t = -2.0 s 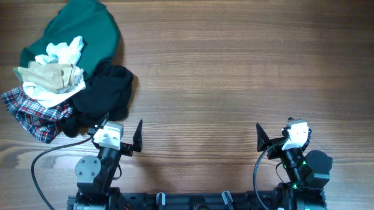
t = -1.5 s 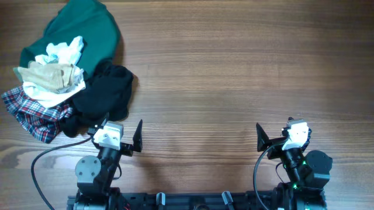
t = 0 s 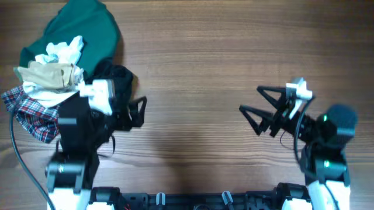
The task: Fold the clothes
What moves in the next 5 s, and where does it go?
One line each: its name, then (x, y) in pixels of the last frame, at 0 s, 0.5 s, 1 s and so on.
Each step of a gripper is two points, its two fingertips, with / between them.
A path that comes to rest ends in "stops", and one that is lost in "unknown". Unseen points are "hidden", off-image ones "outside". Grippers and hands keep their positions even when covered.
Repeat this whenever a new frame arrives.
dark green shorts: (78, 40) (78, 40) (78, 40) (78, 40) (78, 40) (78, 40) (88, 39) (99, 37) (110, 39) (123, 51) (136, 63)
black garment: (101, 96) (101, 96) (101, 96) (101, 96) (101, 96) (101, 96) (104, 96) stops
small pale blue cloth: (63, 52) (63, 52) (63, 52) (63, 52) (63, 52) (63, 52) (62, 52) (62, 53) (63, 53) (70, 51) (77, 50)
robot's left gripper: (117, 99)/(145, 100) (120, 86)/(147, 81) (115, 98)/(141, 89) (76, 45)/(104, 32) (87, 57)/(116, 55) (98, 64)/(100, 64) (89, 45)/(90, 45) (77, 13)/(77, 13) (100, 46)/(123, 43) (90, 52)/(102, 49) (73, 10)/(73, 10)
robot's right gripper: (242, 108)/(257, 90) (253, 72)/(275, 74) (256, 76)/(276, 83) (221, 49)/(249, 44) (208, 59)/(233, 55) (207, 57)/(232, 53) (207, 55)/(232, 51) (203, 61)/(226, 56) (203, 65)/(227, 59) stops

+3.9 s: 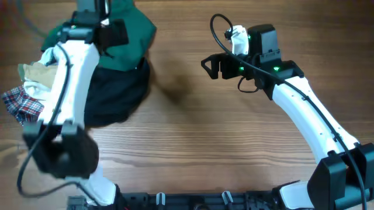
dark green shorts: (107, 36) (120, 48) (133, 60) (146, 72) (173, 114) (173, 114) (173, 114) (173, 114) (169, 109) (151, 79) (136, 70)
small pale blue cloth: (61, 53) (68, 52) (75, 50) (82, 48) hidden (82, 48) stops
robot's left gripper: (96, 38)/(121, 34) (87, 50)/(102, 46) (76, 23)/(76, 23) outside (120, 44)/(138, 41) (131, 100)/(147, 95) (115, 104)/(129, 89) (121, 112)/(134, 95) (141, 49)/(141, 49) (149, 13)/(149, 13) outside
robot's right gripper: (203, 64)/(226, 58) (204, 66)/(227, 60) (204, 65)/(227, 59) (216, 81)/(241, 70) (215, 91)/(239, 80) (223, 79)/(249, 71) (221, 82)/(246, 72) (220, 84)/(245, 74) (219, 80)/(244, 71) (217, 62)/(241, 50) (211, 61)/(231, 43)

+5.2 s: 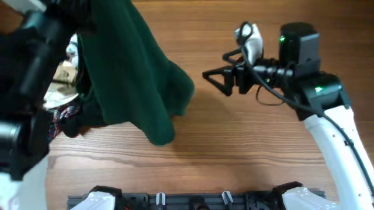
dark green shorts: (131, 71) (128, 66) (125, 60) (127, 63) (131, 70) (136, 77) (136, 76) (136, 75) (136, 75) (136, 75) (144, 76)
robot's right gripper: (205, 74)/(223, 58) (154, 94)/(184, 82) (116, 100)/(146, 88) (104, 91)/(133, 80) (134, 92)/(138, 90) (217, 58)/(217, 57) (154, 105)/(169, 90) (145, 106)/(157, 89) (150, 92)/(155, 85) (136, 97)/(147, 78) (144, 103)/(144, 103)

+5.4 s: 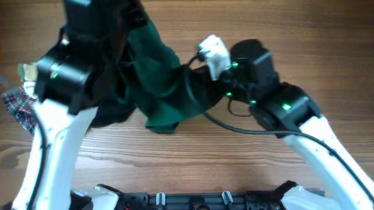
dark green shorts: (160, 78) (171, 73) (164, 71) (156, 71) (153, 73) (155, 72) (171, 64) (189, 51) (218, 36) (220, 57) (208, 91)
robot's left gripper: outside outside outside outside outside outside outside outside outside (149, 20)/(149, 20) (145, 75)/(145, 75)
robot's right gripper: (194, 73)/(194, 73) (239, 37)/(239, 37) (203, 68)/(214, 54) (186, 78)/(190, 58) (176, 87)/(178, 68) (172, 87)/(172, 87) (222, 28)/(222, 28) outside outside (276, 38)/(276, 37) (267, 91)/(268, 91)

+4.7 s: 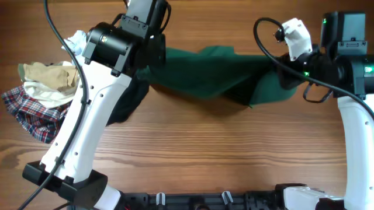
dark green shorts: (217, 74) (202, 102) (198, 109) (197, 110) (197, 110) (197, 110) (197, 110) (197, 110) (197, 110) (195, 109) (193, 109)
robot's left gripper: (147, 49)/(147, 49) (143, 85)/(150, 85) (154, 56)/(167, 56) (134, 53)/(147, 51) (134, 58)/(145, 54) (136, 59)/(144, 56) (139, 57)/(143, 56) (142, 56)/(142, 56) (142, 56)/(142, 56) (143, 48)/(143, 48) (143, 47)/(143, 47)
robot's right gripper: (272, 66)/(272, 66) (265, 97)/(269, 96) (254, 66)/(268, 62) (243, 53)/(257, 51) (242, 53)/(256, 50) (242, 53)/(256, 50) (242, 53)/(255, 50) (232, 60)/(244, 59) (231, 66)/(237, 67) (250, 33)/(250, 33) (240, 51)/(247, 52)

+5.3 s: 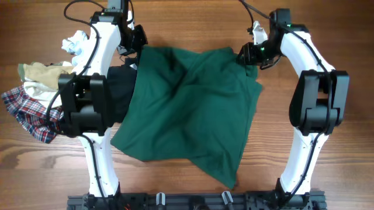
dark green shorts: (193, 109) (193, 109) (191, 106) (191, 106) (193, 101) (192, 98) stops
robot's left gripper: (143, 48)/(143, 48) (143, 48)/(143, 48) (142, 36)/(142, 36) (142, 37)/(142, 37) (142, 31)/(142, 31) (129, 21)/(151, 13) (99, 70)/(130, 59) (126, 112)/(156, 108) (128, 131)/(154, 125) (123, 126)/(140, 116) (121, 125)/(134, 115)
robot's right gripper: (237, 61)/(246, 61) (234, 60)/(234, 60) (256, 41)/(265, 42) (238, 59)/(249, 58) (267, 26)/(268, 26) (260, 37)/(276, 39) (247, 68)/(272, 68) (223, 120)/(247, 124) (218, 145)/(239, 147) (215, 145)/(235, 146) (236, 165)/(248, 175)

